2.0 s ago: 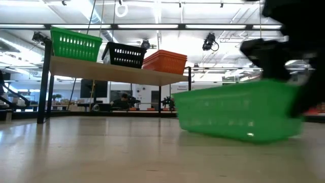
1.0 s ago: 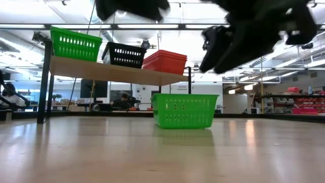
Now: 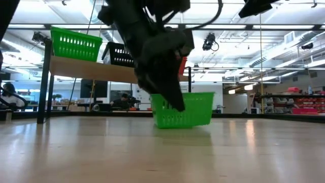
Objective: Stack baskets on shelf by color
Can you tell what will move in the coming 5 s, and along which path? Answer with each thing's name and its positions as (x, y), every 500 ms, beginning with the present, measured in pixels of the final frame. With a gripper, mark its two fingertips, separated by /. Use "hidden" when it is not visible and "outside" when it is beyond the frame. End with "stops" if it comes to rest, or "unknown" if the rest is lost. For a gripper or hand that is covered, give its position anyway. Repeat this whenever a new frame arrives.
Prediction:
green plastic basket: (183, 110) (199, 89) (171, 39) (145, 17) (132, 2) (97, 11) (79, 24) (77, 26) (79, 40) stops
robot's left gripper: (175, 111)/(181, 108) (197, 79)/(198, 79) (172, 31)/(172, 31) (144, 11)/(144, 11) outside outside (79, 14)/(79, 14) (75, 24)/(75, 24) (80, 23)/(82, 21) outside (82, 34)/(82, 33)
robot's right gripper: (258, 5)/(242, 16) (259, 15)/(244, 24) (261, 18)/(246, 27) (261, 18)/(246, 27) (261, 18)/(246, 28) (264, 17)/(249, 28) (255, 20)/(242, 29) (256, 18)/(243, 28) (257, 18)/(243, 28) (263, 14)/(249, 27) outside/(307, 41)

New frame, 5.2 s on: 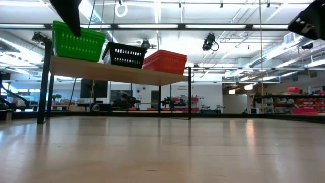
black plastic basket: hidden hidden hidden hidden hidden hidden hidden hidden (237, 97) (227, 104) (218, 112)
robot's left gripper: (78, 37)/(79, 37) (77, 39)/(77, 41) (99, 33)/(101, 31) outside (164, 1)/outside (181, 24)/(186, 21) (192, 11)/(196, 6) (197, 2)/outside (195, 6)/outside (192, 9)/(196, 3) (193, 7)/outside
robot's right gripper: outside outside outside outside outside outside outside outside (310, 124)/(307, 123) (231, 103)/(229, 103) (232, 90)/(221, 90)

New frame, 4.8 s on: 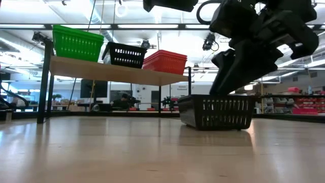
black plastic basket: (217, 112) (218, 112) (218, 112) (218, 112) (207, 112) (203, 112) (199, 108) (186, 87) (170, 55) (155, 23) (144, 18)
robot's left gripper: (192, 10)/(195, 4) (203, 23)/(208, 15) (230, 48)/(237, 41) (227, 87)/(240, 83) (229, 105)/(230, 105) (226, 78)/(234, 78) (204, 103)/(213, 106) (211, 104)/(212, 104) (211, 33)/(211, 33) (172, 23)/(172, 23) (136, 13)/(136, 13)
robot's right gripper: (221, 93)/(214, 94) (244, 57)/(236, 61) (256, 38)/(253, 42) (257, 41)/(255, 44) (256, 42)/(255, 45) (257, 42)/(255, 45) (257, 41)/(255, 45) (258, 42)/(256, 46) (260, 42)/(258, 46) stops

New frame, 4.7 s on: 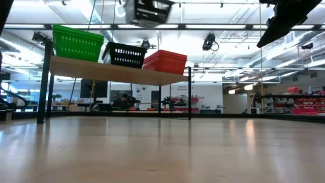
black plastic basket: (148, 10) (141, 23) (133, 35) (127, 46) (127, 50) (127, 52) (126, 54) stops
robot's left gripper: (154, 13)/(154, 13) (125, 28)/(125, 28) (129, 45)/(129, 45) (132, 46)/(132, 46) (131, 45)/(133, 45) (126, 43)/(129, 44) (132, 40)/(136, 40) (146, 21)/(150, 18) (144, 5)/(147, 1) outside outside
robot's right gripper: (262, 42)/(259, 47) (263, 41)/(259, 46) (264, 40)/(260, 46) (264, 40)/(260, 46) (264, 40)/(260, 46) (262, 40)/(259, 45) (263, 40)/(259, 45) (264, 40)/(260, 46) (251, 12)/(245, 24) (252, 3)/(244, 18) (258, 14)/(252, 26)

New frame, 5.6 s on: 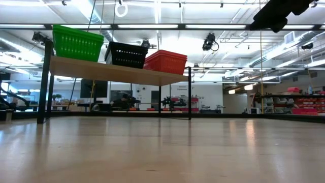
robot's right gripper: (255, 20)/(250, 29) (252, 26)/(249, 34) (251, 26)/(247, 33) (250, 31)/(247, 37) (246, 30)/(244, 36) (244, 22)/(242, 29) (240, 18)/(238, 25) (256, 9)/(253, 15) (257, 8)/(255, 14) (270, 0)/(265, 8) (289, 3)/(283, 8)

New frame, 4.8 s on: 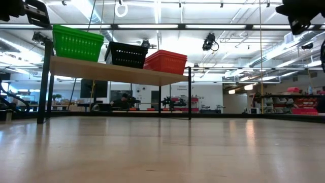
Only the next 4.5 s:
robot's right gripper: (282, 3)/(276, 10) (292, 7)/(291, 8) (301, 21)/(300, 21) (316, 9)/(316, 9) (291, 21)/(291, 21) (271, 36)/(270, 36) stops

